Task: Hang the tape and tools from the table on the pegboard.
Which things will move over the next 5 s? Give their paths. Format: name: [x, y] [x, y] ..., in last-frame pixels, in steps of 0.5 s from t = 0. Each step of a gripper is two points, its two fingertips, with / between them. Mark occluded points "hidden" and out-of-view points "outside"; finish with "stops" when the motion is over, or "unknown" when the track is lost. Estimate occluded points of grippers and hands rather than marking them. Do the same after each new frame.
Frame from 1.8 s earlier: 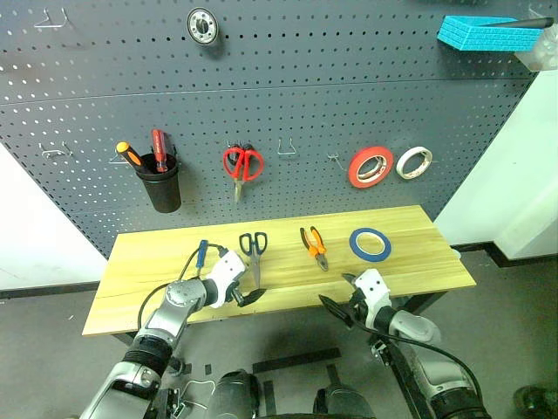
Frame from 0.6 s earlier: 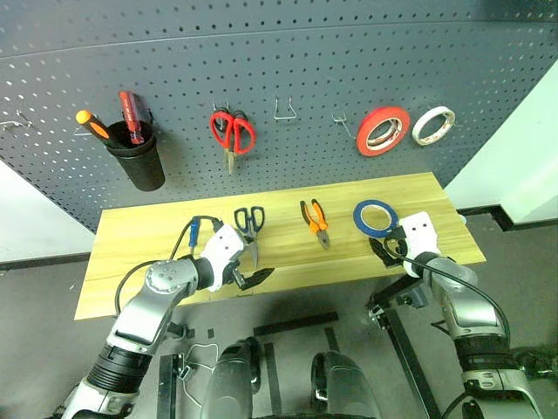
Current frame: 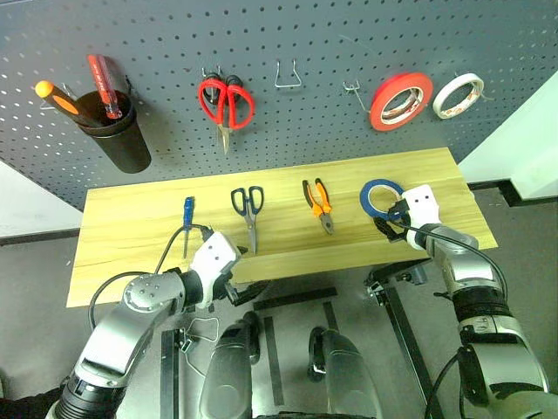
blue tape roll: [383, 199] [386, 194] [385, 192] [384, 189] [382, 186] [381, 185] [381, 183] [378, 184] [380, 176] [396, 137] [386, 115]
orange and black pliers: [320, 206] [322, 200] [320, 199] [319, 196] [317, 194] stops
blue-handled scissors: [248, 213] [248, 208] [247, 208] [245, 206] [242, 204] stops
left gripper: [248, 250]/[271, 281] [250, 257]/[269, 290] [254, 259]/[274, 292] [252, 261]/[273, 294] [250, 264]/[272, 297] [249, 263]/[273, 296] [248, 259]/[271, 293] [245, 252]/[267, 285] [239, 238]/[261, 271] [235, 228]/[257, 260] [233, 226]/[256, 257]
right gripper: [373, 218]/[393, 209] [370, 219]/[391, 209] [365, 209]/[385, 198] [360, 206]/[381, 194] [354, 203]/[376, 189] [351, 202]/[374, 188] [355, 198]/[372, 187] [359, 195]/[369, 189] [357, 193]/[370, 185] [366, 159]/[382, 149] [354, 139]/[371, 129]

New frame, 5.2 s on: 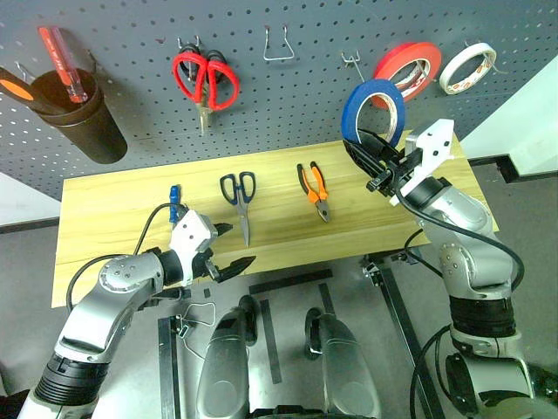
blue tape roll: [373, 116] [371, 97] [374, 105] [384, 113] [385, 98] [373, 88] [368, 103] [357, 83] [347, 80] [357, 84] [359, 83]
left gripper: [233, 226]/[256, 257] [233, 226]/[255, 257] [232, 228]/[255, 259] [232, 230]/[255, 259] [230, 228]/[255, 258] [233, 228]/[257, 258] [233, 217]/[258, 249] [233, 214]/[259, 245] [230, 212]/[257, 244] [225, 223]/[251, 254] [223, 209]/[249, 238]
right gripper: [344, 140]/[359, 130] [339, 124]/[355, 114] [343, 132]/[359, 121] [354, 139]/[371, 129] [354, 126]/[371, 114] [343, 116]/[360, 106] [340, 127]/[355, 117] [328, 106]/[344, 97] [318, 115]/[344, 97] [331, 192]/[364, 173] [296, 168]/[334, 158]

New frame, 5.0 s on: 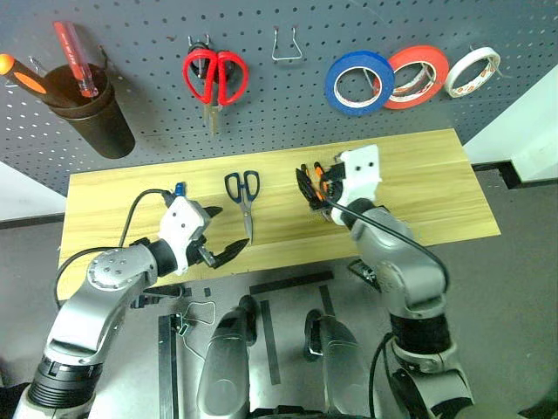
blue tape roll: [359, 83] [355, 83] [351, 82] [350, 80] [347, 78] [348, 77] [345, 77] [343, 77] [343, 77] [346, 77] [348, 79]
orange and black pliers: [318, 192] [316, 192] [316, 191] [314, 190] [310, 189] [310, 189] [309, 189] [308, 189] [305, 184] [302, 173] [287, 115]
left gripper: [223, 209]/[249, 238] [227, 214]/[254, 244] [228, 215]/[256, 244] [231, 216]/[258, 246] [232, 220]/[260, 249] [231, 223]/[259, 252] [229, 223]/[258, 252] [229, 223]/[258, 252] [229, 218]/[258, 247] [226, 208]/[255, 236] [224, 194]/[255, 220]
right gripper: [296, 168]/[334, 158] [295, 186]/[324, 175] [284, 187]/[315, 175] [289, 189]/[318, 177] [290, 189]/[318, 178] [292, 186]/[319, 177] [295, 189]/[317, 181] [297, 193]/[315, 185] [299, 191]/[314, 184] [295, 188]/[316, 175] [273, 136]/[307, 117]

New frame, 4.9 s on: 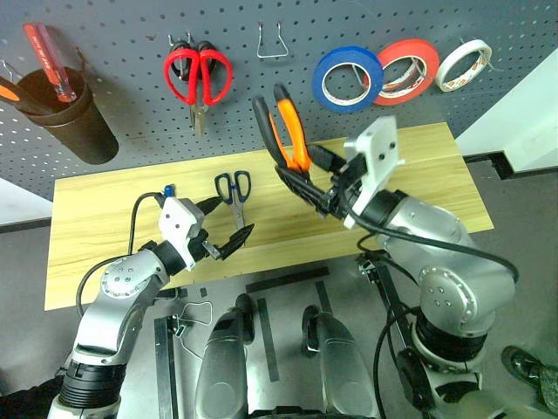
orange and black pliers: [287, 142] [286, 4] hidden [243, 39] [243, 30] [252, 25] [251, 6] [254, 3] [261, 3] [263, 15] [267, 26]
left gripper: [224, 197]/[255, 223] [225, 180]/[257, 205] [221, 155]/[258, 181] [224, 157]/[261, 181] [227, 157]/[263, 182] [227, 158]/[263, 183] stops
right gripper: [276, 167]/[307, 146] [261, 15]/[307, 0] [294, 0]/[320, 0] [245, 41]/[278, 36] [224, 43]/[261, 38] [233, 36]/[270, 33] [233, 10]/[269, 9] [237, 6]/[273, 5] [244, 5]/[280, 4] [245, 21]/[279, 20] [244, 43]/[284, 38]

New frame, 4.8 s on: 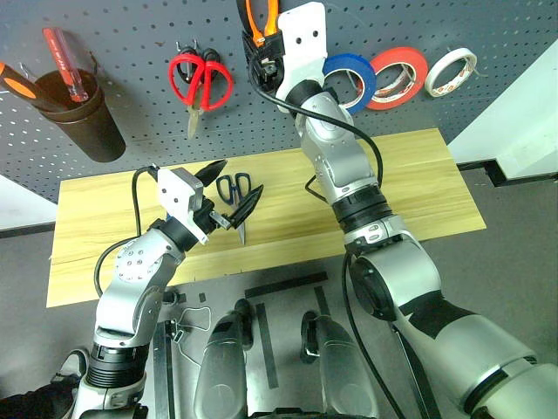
blue tape roll: [343, 84] [342, 84] [341, 86] [338, 90] [343, 90] [343, 90] [344, 90] [344, 92] stops
orange and black pliers: [264, 24] [270, 30] [274, 36] [274, 40] [278, 40] [278, 40] [278, 40] [279, 42] stops
blue-handled scissors: [236, 202] [237, 202] [237, 202] [237, 204] [240, 204] [240, 204] [240, 204] [240, 205] [244, 206] [246, 202] [260, 202]
left gripper: [228, 160]/[263, 184] [231, 163]/[267, 189] [230, 177]/[269, 196] [221, 207]/[269, 209] [221, 209]/[268, 209] [219, 210]/[263, 208] [217, 211]/[258, 208] [219, 212]/[259, 209] [236, 211]/[252, 211] [242, 208]/[249, 208] [255, 210]/[261, 211]
right gripper: [242, 32]/[281, 30] [246, 58]/[289, 50] [266, 102]/[310, 88] [310, 171]/[350, 152] [295, 202]/[329, 175] [290, 220]/[321, 189] [285, 238]/[313, 203] [287, 235]/[315, 201] [288, 231]/[318, 199] [289, 228]/[320, 195] [292, 222]/[323, 190]

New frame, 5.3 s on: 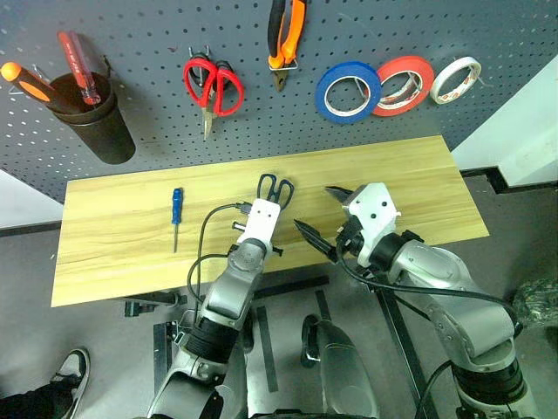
blue tape roll: [348, 93] [346, 93] [347, 101] [345, 105] [344, 107] [344, 107] [344, 107] [342, 107] [342, 107] [344, 104] [351, 101]
orange and black pliers: [284, 41] [282, 41] [287, 51] [287, 55] [287, 57] [287, 58] [288, 58] [284, 58] [284, 58] [286, 54] [293, 49]
blue-handled scissors: [270, 203] [286, 183] [253, 135] [230, 122] [222, 116] [216, 112] [212, 112] [219, 113] [221, 113] [221, 111] [225, 107]
left gripper: [265, 211]/[270, 213] [275, 193]/[281, 196] [239, 155]/[248, 157] [218, 143]/[229, 145] [213, 138]/[223, 141] [207, 134]/[216, 136] [203, 134]/[213, 137] [212, 134]/[221, 136] [188, 159]/[222, 164] [169, 191]/[205, 193] [159, 205]/[198, 206]
right gripper: [294, 219]/[325, 187] [311, 207]/[345, 173] [316, 197]/[355, 156] [316, 197]/[354, 156] [316, 199]/[352, 157] [318, 201]/[353, 159] [318, 200]/[354, 161] [319, 201]/[354, 161] [318, 202]/[353, 162] [316, 208]/[349, 169] [313, 214]/[345, 176]

